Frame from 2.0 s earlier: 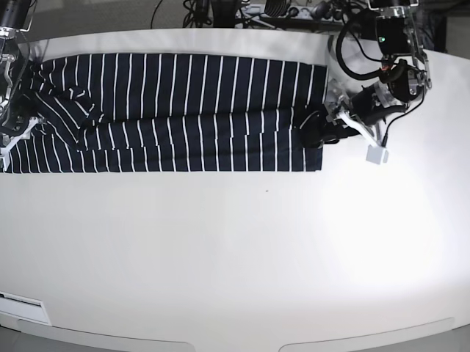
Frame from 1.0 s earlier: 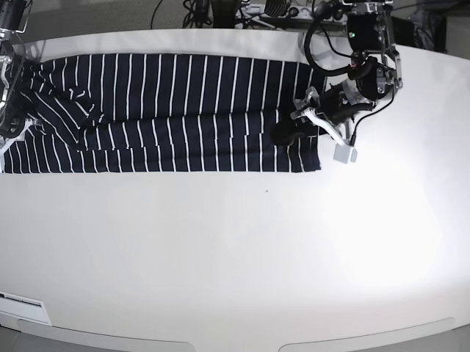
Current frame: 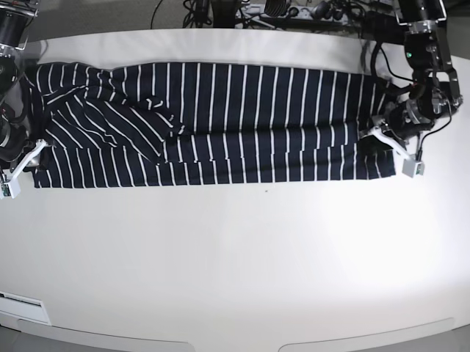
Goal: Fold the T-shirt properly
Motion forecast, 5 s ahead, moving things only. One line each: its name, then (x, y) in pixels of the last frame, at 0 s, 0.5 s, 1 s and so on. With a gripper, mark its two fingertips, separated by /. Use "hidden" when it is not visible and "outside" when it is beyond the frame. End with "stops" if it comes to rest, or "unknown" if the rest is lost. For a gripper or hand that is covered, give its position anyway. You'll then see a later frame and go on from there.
navy T-shirt with white stripes: (209, 125) (219, 129) (213, 130) (202, 129) (186, 129) (169, 130) (167, 130) (167, 129) (168, 130) (173, 136) (177, 136)
robot's left gripper: (358, 155)/(356, 155) (369, 165)/(367, 165) (362, 167)/(360, 167) (327, 161)/(326, 160) (260, 145)/(259, 144) (232, 168)/(231, 167) (212, 166)/(199, 149) (217, 173)/(199, 160) (238, 155)/(237, 155) (245, 135)/(245, 135) (263, 137)/(262, 137)
robot's right gripper: (50, 176)/(35, 178) (78, 160)/(77, 160) (80, 147)/(80, 147) (83, 146)/(82, 146) (83, 145)/(82, 145) (83, 144)/(82, 145) (83, 144)/(82, 144) (84, 144)/(81, 144) (87, 148)/(84, 148) (86, 195)/(69, 198) (65, 166)/(48, 166)

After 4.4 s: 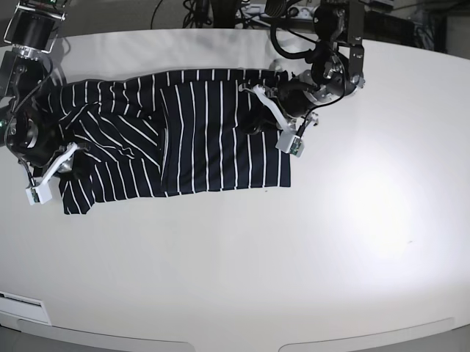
navy T-shirt with white stripes: (172, 136) (176, 136) (180, 137) (184, 137) (151, 145) (119, 153) (110, 159) (134, 161) (153, 157) (165, 165) (183, 151)
robot's left gripper: (245, 135)/(244, 135) (258, 137)/(258, 137) (271, 138)/(271, 137) (271, 138)/(270, 138) (271, 146)/(268, 144) (278, 165)/(272, 162) (278, 163)/(272, 160) (276, 150)/(270, 147) (276, 150)/(270, 147) (276, 150)/(270, 147) (269, 148)/(269, 148)
robot's right gripper: (89, 183)/(76, 185) (59, 173)/(41, 174) (91, 149)/(79, 150) (110, 148)/(100, 149) (98, 147)/(96, 147) (42, 167)/(39, 168) (44, 205)/(40, 206) (104, 205)/(101, 207) (150, 188)/(147, 190) (215, 139)/(199, 162) (216, 172)/(216, 173)

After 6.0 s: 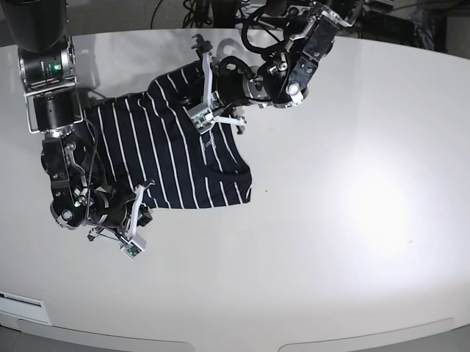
navy T-shirt with white stripes: (169, 146) (175, 146) (190, 148) (209, 151) (213, 152) stops
robot's left gripper: (178, 103)/(178, 102) (218, 114)/(218, 114) (245, 161)/(245, 161) (257, 190)/(257, 190) (257, 221)/(257, 220) (254, 208)/(254, 207) (293, 186)/(293, 185) (309, 100)/(308, 99) outside outside outside
robot's right gripper: (150, 224)/(149, 225) (103, 197)/(102, 198) (132, 155)/(131, 155) (157, 132)/(156, 133) (162, 119)/(161, 119) (113, 191)/(112, 192) (100, 157)/(99, 158) (75, 88)/(74, 88) (84, 19)/(83, 19) outside outside

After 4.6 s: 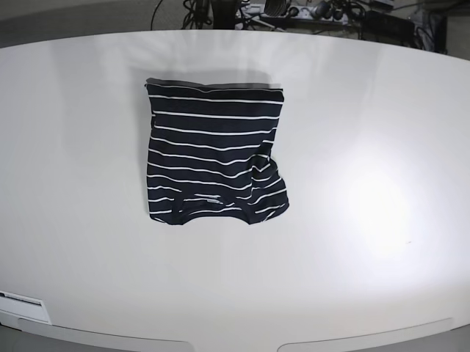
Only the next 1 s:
robot's left gripper: outside (325, 6)/(325, 6) (290, 18)/(290, 18)
robot's right gripper: outside (142, 2)/(142, 3) (164, 5)/(163, 5)

